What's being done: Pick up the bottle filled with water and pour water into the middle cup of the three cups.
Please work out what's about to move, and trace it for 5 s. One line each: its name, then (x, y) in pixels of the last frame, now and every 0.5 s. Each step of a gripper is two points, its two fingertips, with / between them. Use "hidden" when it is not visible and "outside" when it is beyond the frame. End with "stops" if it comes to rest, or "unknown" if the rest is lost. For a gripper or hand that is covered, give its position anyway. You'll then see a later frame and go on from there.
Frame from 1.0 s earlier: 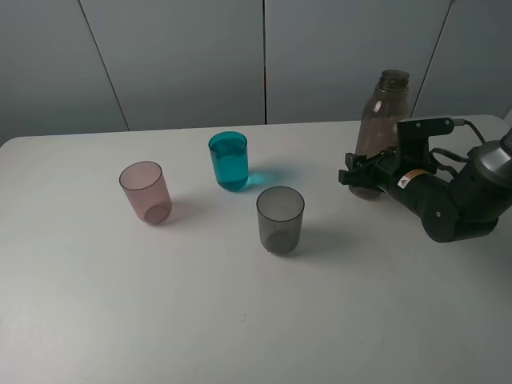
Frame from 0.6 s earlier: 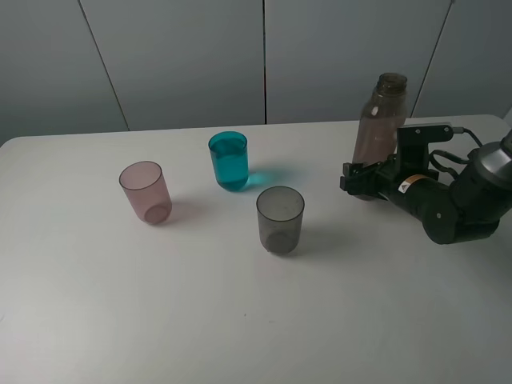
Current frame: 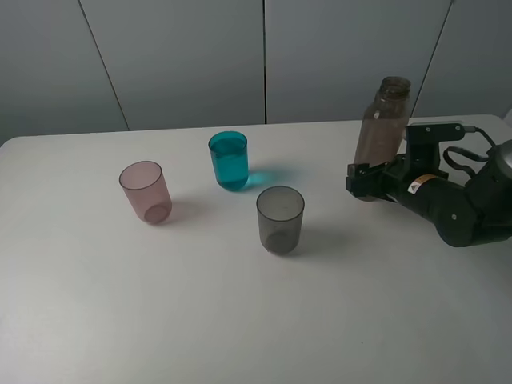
black robot gripper: (349, 185)/(367, 167) (352, 191)/(366, 171) (367, 192)/(371, 171) (407, 177)/(397, 157) (473, 150)/(454, 139) (510, 146)/(503, 138) outside outside outside outside outside

